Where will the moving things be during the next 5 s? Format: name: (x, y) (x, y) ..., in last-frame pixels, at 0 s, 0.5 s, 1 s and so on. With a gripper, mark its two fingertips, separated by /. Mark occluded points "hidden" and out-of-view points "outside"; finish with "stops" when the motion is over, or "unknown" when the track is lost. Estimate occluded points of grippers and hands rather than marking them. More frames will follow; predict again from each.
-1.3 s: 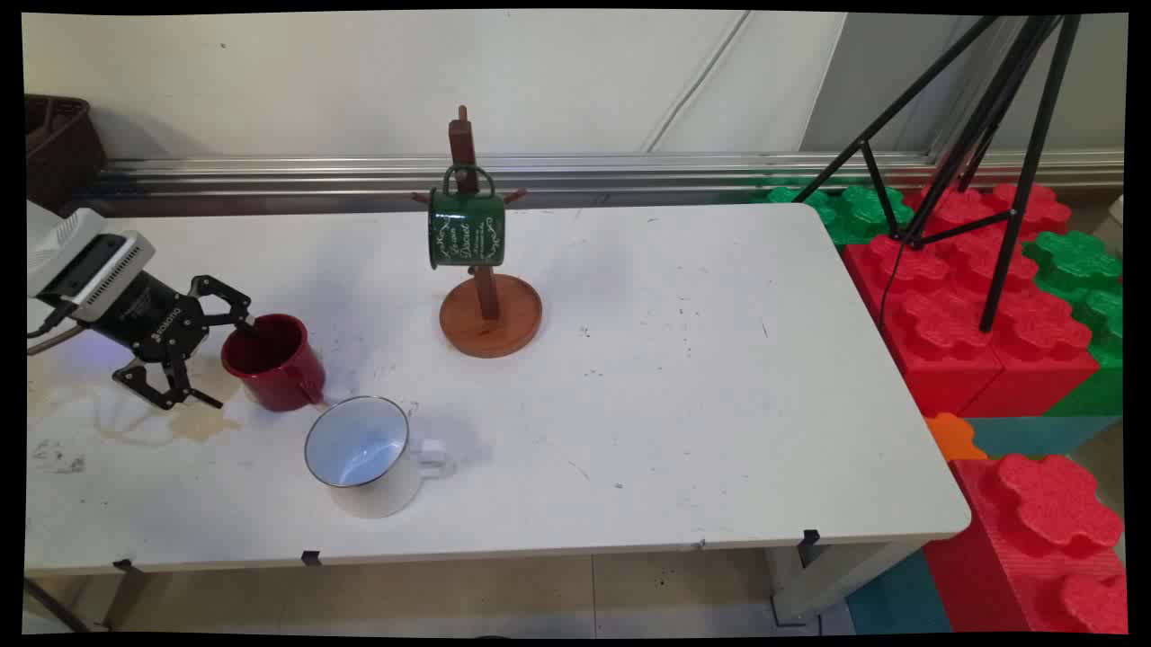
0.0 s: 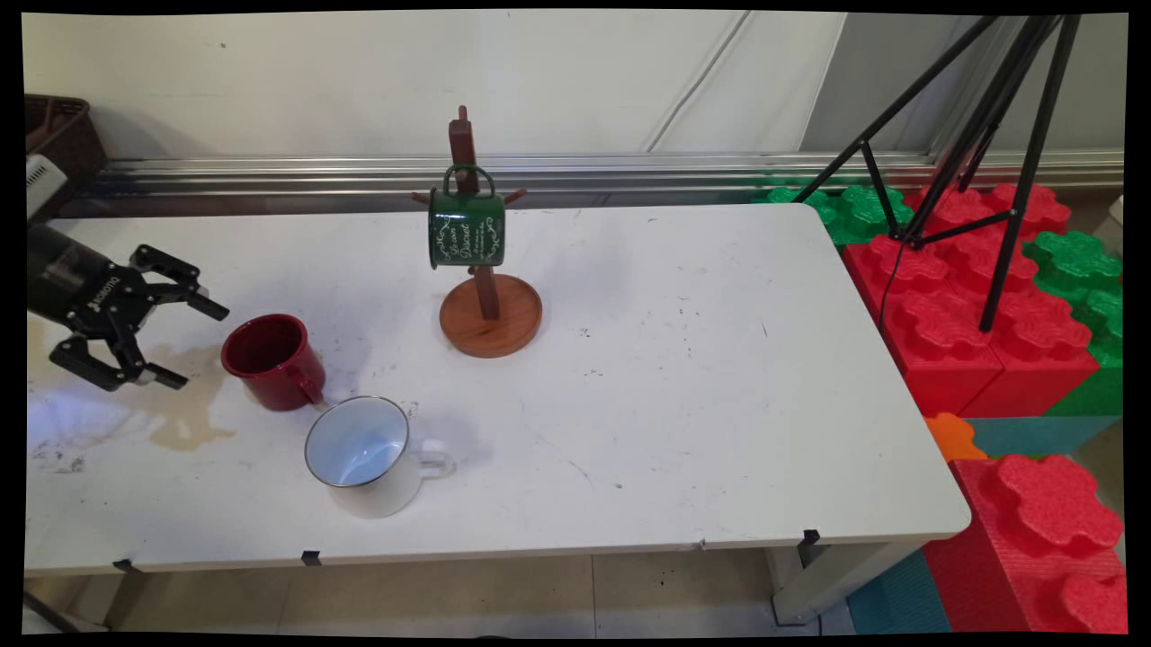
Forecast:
black two-finger gripper: (227, 315)/(185, 383) (218, 300)/(178, 366) (226, 272)/(188, 334) (257, 234)/(223, 289) (308, 214)/(282, 264) (363, 221)/(345, 272) (412, 226)/(401, 274) (451, 226)/(444, 270) (467, 227)/(463, 263) (476, 238)/(475, 253) (479, 242)/(479, 249)

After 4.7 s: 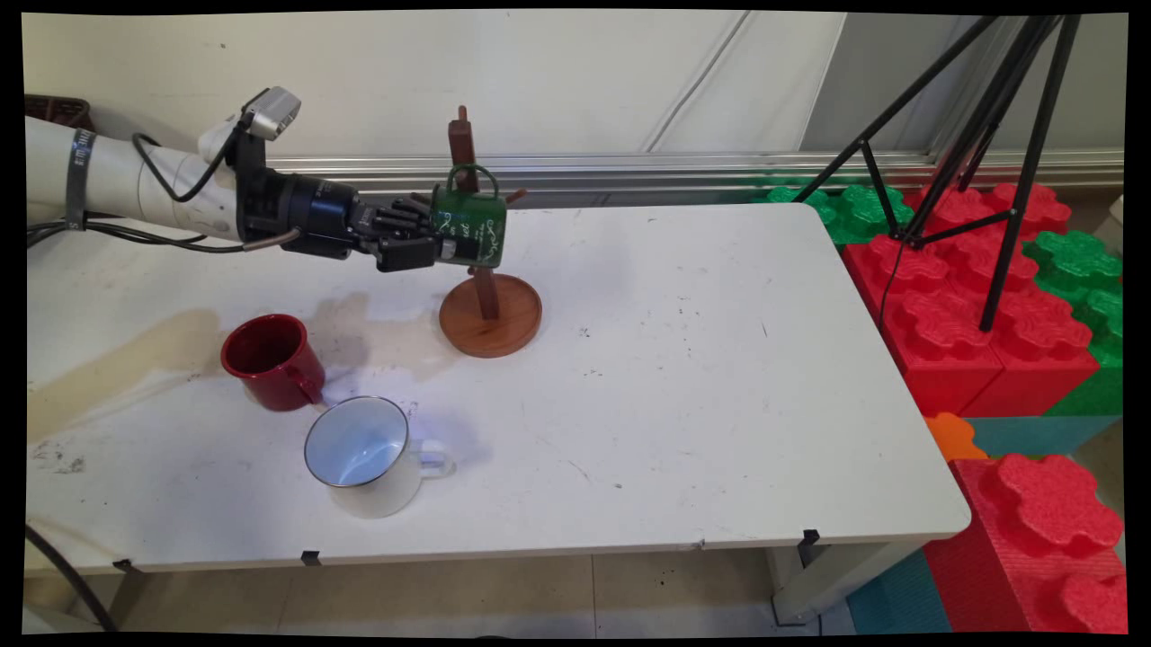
green mug: (469, 226) (471, 223) (452, 227) (427, 233) (403, 239) (352, 242) (317, 240) (294, 233) (280, 230) (279, 243) (277, 255)
black two-finger gripper: (478, 243)/(478, 250) (480, 241)/(480, 248) (460, 249)/(459, 256) (434, 258)/(433, 265) (408, 268)/(406, 275) (356, 271)/(354, 278) (318, 272)/(316, 279) (294, 263)/(292, 270) (280, 260)/(276, 267) (276, 271)/(272, 277) (272, 282)/(268, 288)

